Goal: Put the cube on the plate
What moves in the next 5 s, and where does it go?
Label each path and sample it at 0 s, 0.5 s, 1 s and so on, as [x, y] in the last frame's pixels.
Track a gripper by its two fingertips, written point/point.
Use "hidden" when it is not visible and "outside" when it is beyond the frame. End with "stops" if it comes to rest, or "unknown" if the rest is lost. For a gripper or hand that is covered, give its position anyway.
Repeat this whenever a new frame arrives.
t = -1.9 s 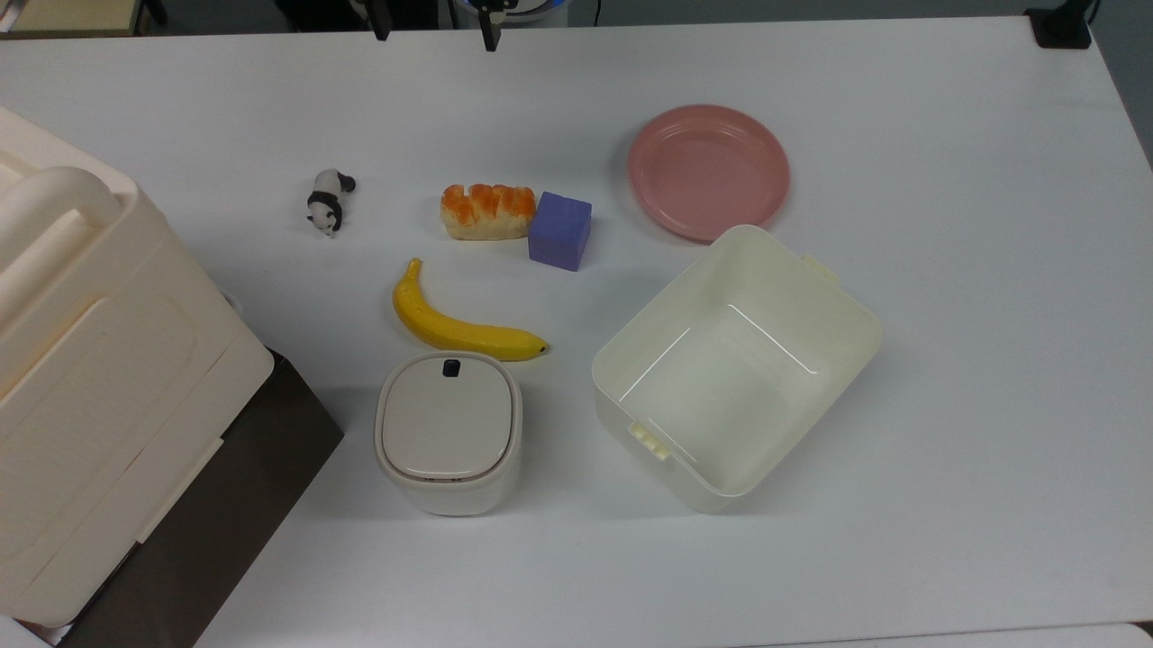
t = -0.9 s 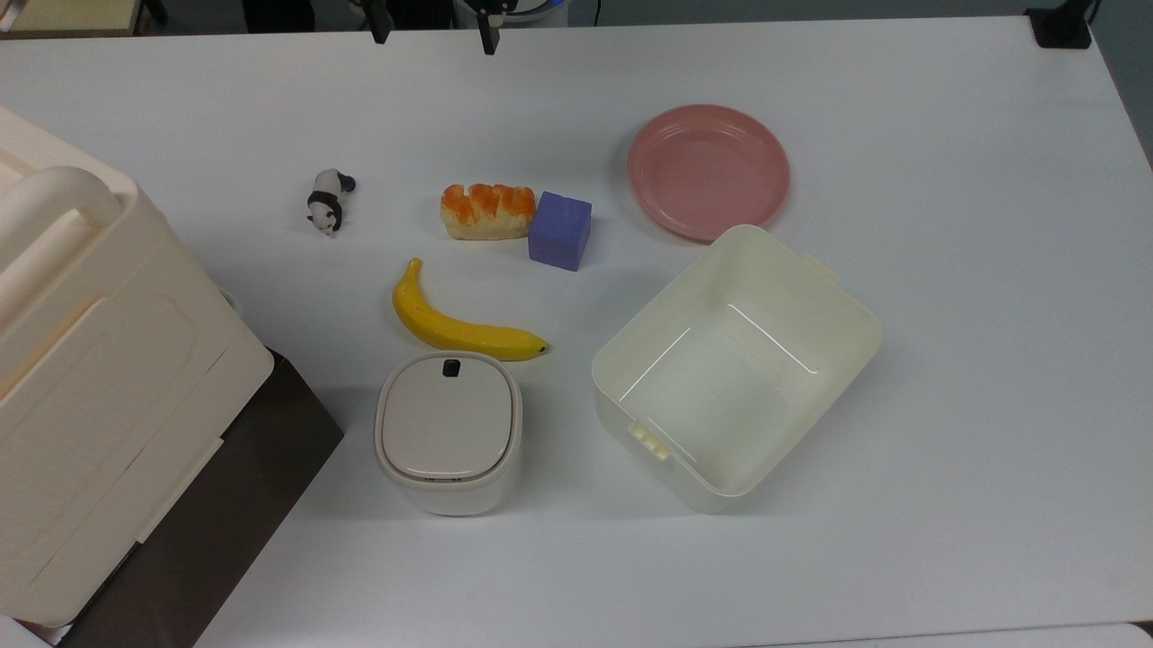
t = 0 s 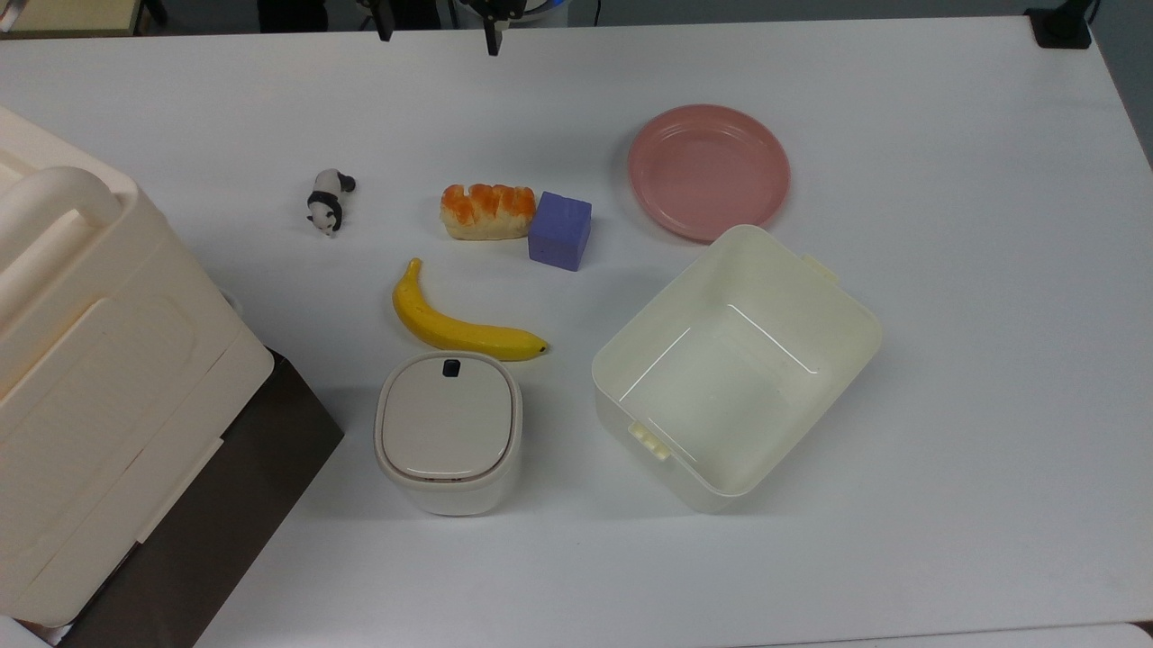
gripper: [389, 34]/[488, 47] [406, 43]/[503, 56] [436, 55]/[527, 72] [464, 91]/[553, 104] [481, 135]/[565, 152] [483, 186]/[558, 209] [505, 196]/[578, 220] [515, 196]/[589, 220] [525, 196]/[598, 220] [525, 212]/[595, 237] [535, 221]/[583, 238]

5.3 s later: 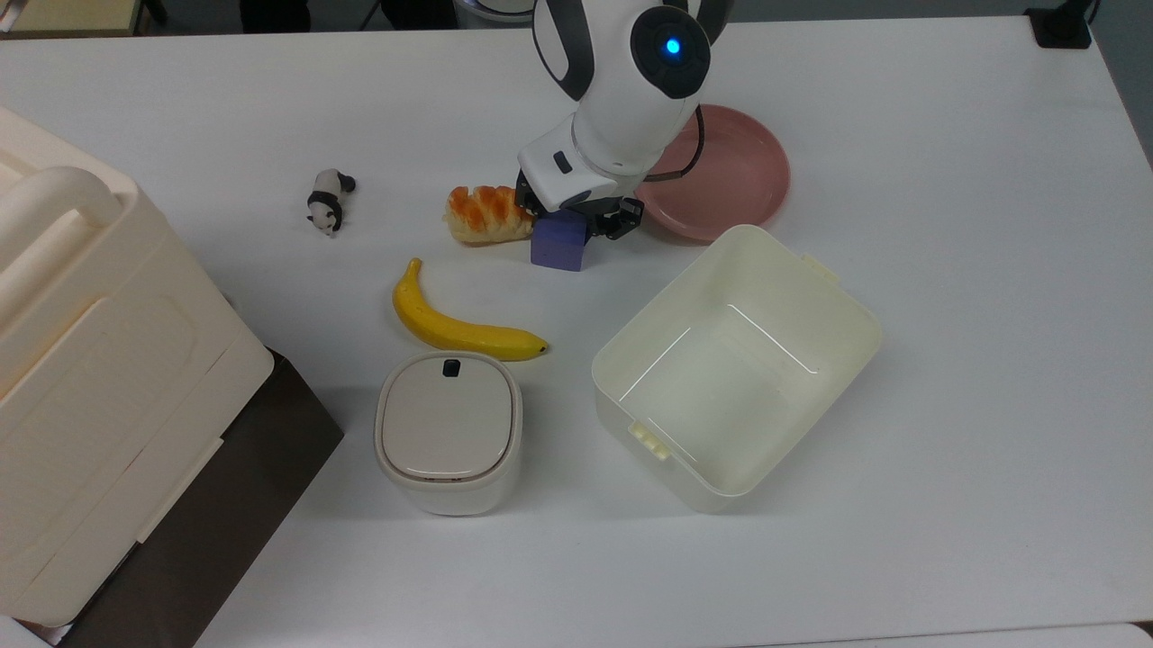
purple cube: [560, 232] [589, 218] [596, 205] [587, 207] [580, 211] [574, 216] [564, 218] [564, 219] [558, 225] [551, 230] [552, 235]
toy bread loaf: [492, 214] [519, 205] [522, 193] [515, 195] [508, 197] [504, 204] [495, 200] [497, 203] [490, 210] stops
gripper: [538, 222]/[582, 237] [567, 206]/[609, 219] [571, 195]/[614, 208] [563, 196]/[605, 210] [557, 199]/[600, 212] [548, 203]/[600, 219] [535, 209]/[589, 226] [540, 213]/[583, 226] [530, 219]/[574, 233] stops

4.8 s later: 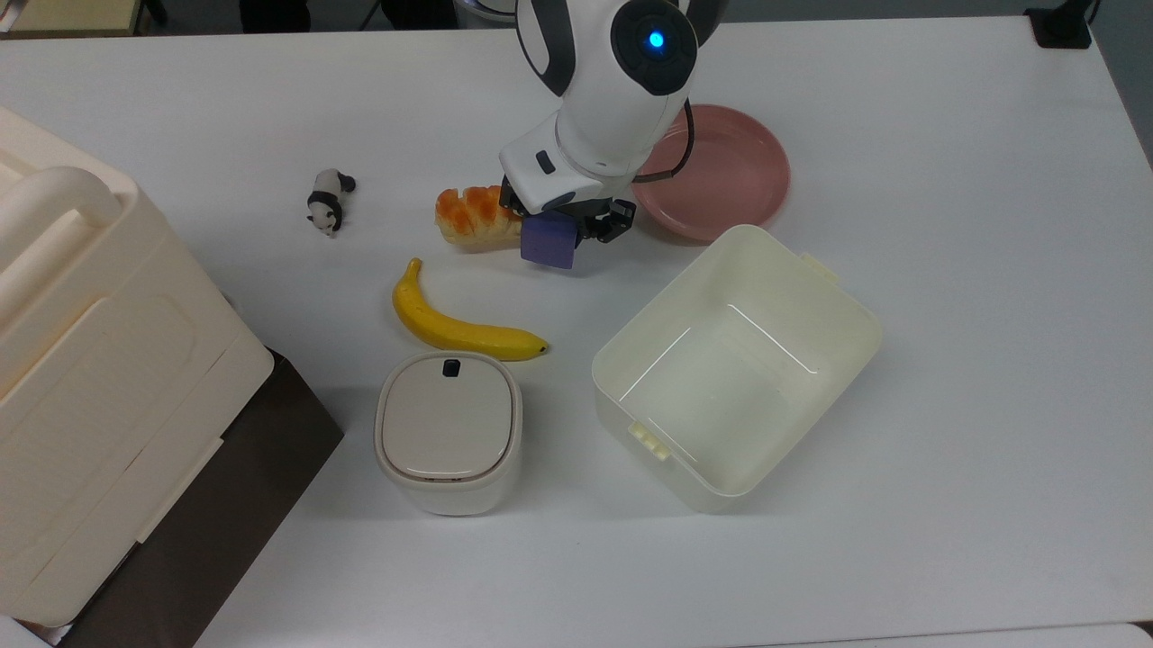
purple cube: [550, 230] [555, 242] [555, 243] [550, 243] [549, 243] [548, 240] [569, 216] [616, 196] [679, 169] stops
gripper: [527, 224]/[572, 240] [515, 213]/[584, 239] [515, 213]/[584, 238] [529, 223]/[571, 238] [530, 224]/[570, 238] [528, 219]/[569, 233] [537, 196]/[578, 210] [592, 178]/[634, 189] [661, 150]/[701, 161] [671, 143]/[714, 156] [656, 129]/[721, 151]

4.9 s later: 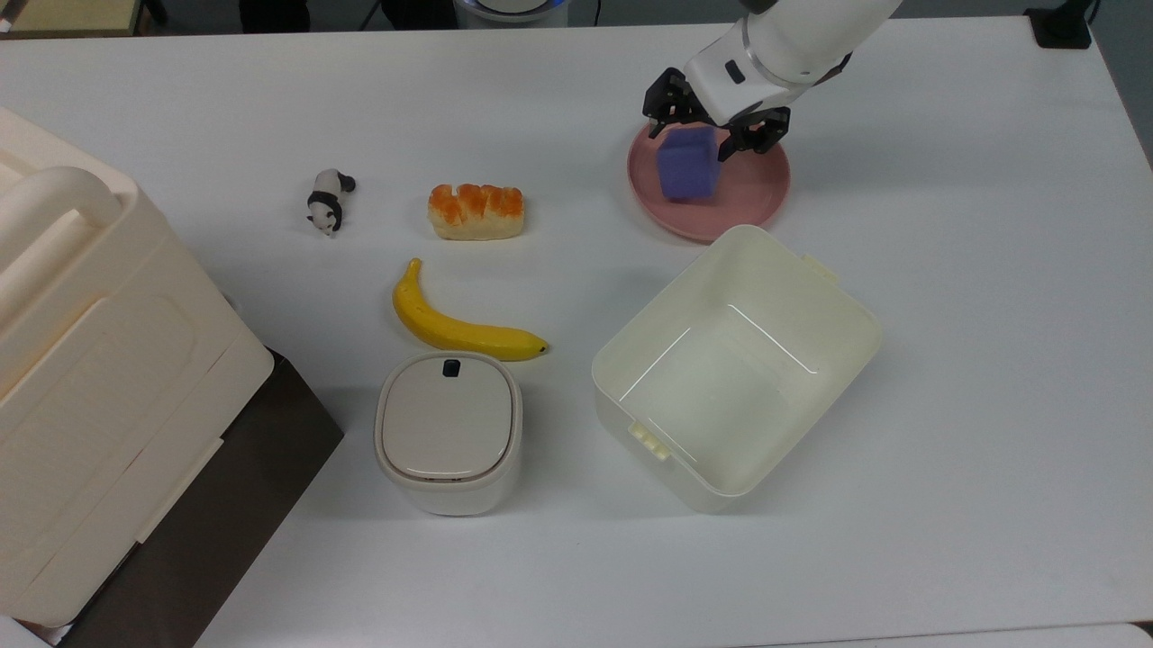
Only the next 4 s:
gripper: [657, 130]/[721, 152] [653, 127]/[722, 150] [571, 88]/[654, 113] [371, 8]/[467, 44] [238, 12]/[338, 48] [307, 61]/[408, 85] [303, 60]/[404, 85] [330, 67]/[426, 85] [352, 57]/[443, 68]

